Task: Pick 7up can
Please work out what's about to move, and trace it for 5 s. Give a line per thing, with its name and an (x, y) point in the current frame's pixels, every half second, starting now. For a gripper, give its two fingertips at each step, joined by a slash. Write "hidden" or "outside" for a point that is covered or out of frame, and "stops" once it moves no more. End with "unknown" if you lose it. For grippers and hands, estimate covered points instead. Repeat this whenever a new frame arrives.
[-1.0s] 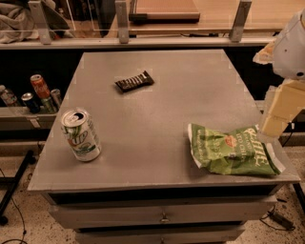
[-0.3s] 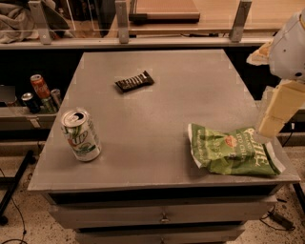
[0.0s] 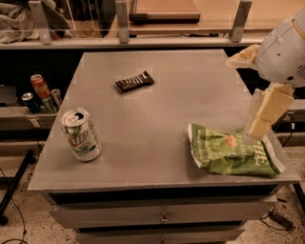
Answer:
robot gripper: (228, 63)/(248, 141) (198, 64)/(229, 147) (174, 58)/(212, 147) (152, 67)/(181, 149) (130, 77)/(150, 152) (111, 86)/(123, 154) (96, 91)/(102, 154) (86, 91)/(91, 156) (74, 97)/(77, 153) (65, 110)/(67, 143) (64, 112)/(66, 141)

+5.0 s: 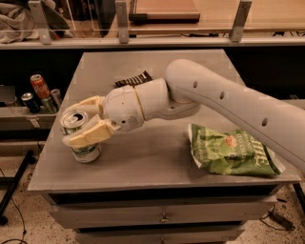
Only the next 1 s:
7up can: (81, 136) (86, 122) (96, 104)
robot gripper: (64, 112)/(66, 141) (70, 99)/(72, 126) (80, 81)/(82, 110)

